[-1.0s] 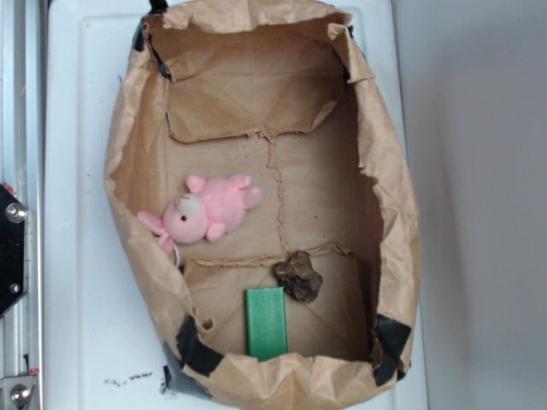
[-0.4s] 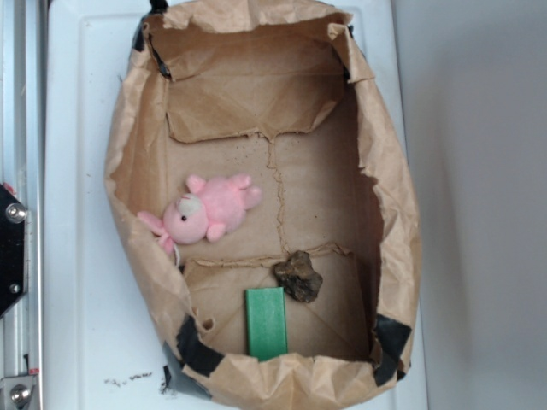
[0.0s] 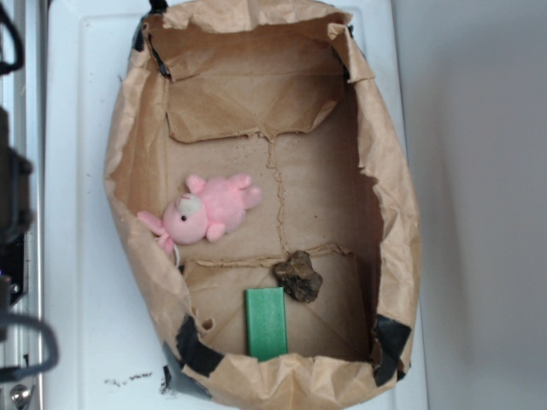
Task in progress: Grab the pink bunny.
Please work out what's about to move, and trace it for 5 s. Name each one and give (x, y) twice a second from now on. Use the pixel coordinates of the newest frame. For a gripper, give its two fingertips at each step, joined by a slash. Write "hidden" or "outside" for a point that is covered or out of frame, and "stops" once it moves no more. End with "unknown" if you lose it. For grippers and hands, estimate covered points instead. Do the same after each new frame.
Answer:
black robot gripper: outside (104, 288)/(101, 131) (214, 278)/(214, 137) (230, 278)/(231, 144) (233, 278)/(235, 145) (236, 262)/(239, 145) (236, 252)/(236, 147) (233, 253)/(223, 153) (229, 255)/(210, 158) (224, 251)/(207, 164) (231, 254)/(213, 176)

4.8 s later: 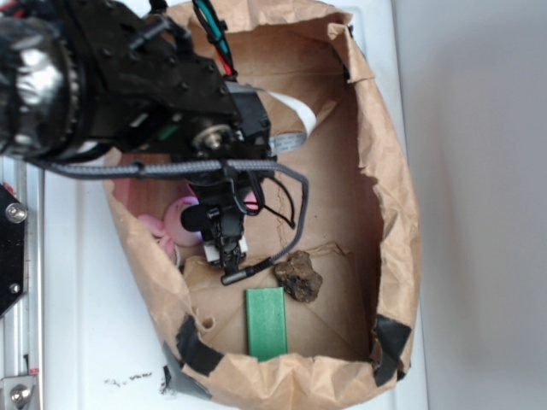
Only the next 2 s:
pink plush bunny: (207, 214) (211, 220) (214, 220) (180, 185) (192, 166)
black robot gripper: (227, 252)/(212, 171) (235, 254)/(215, 185) (234, 243)/(222, 203) (201, 209)/(191, 168) (219, 190)/(209, 143)

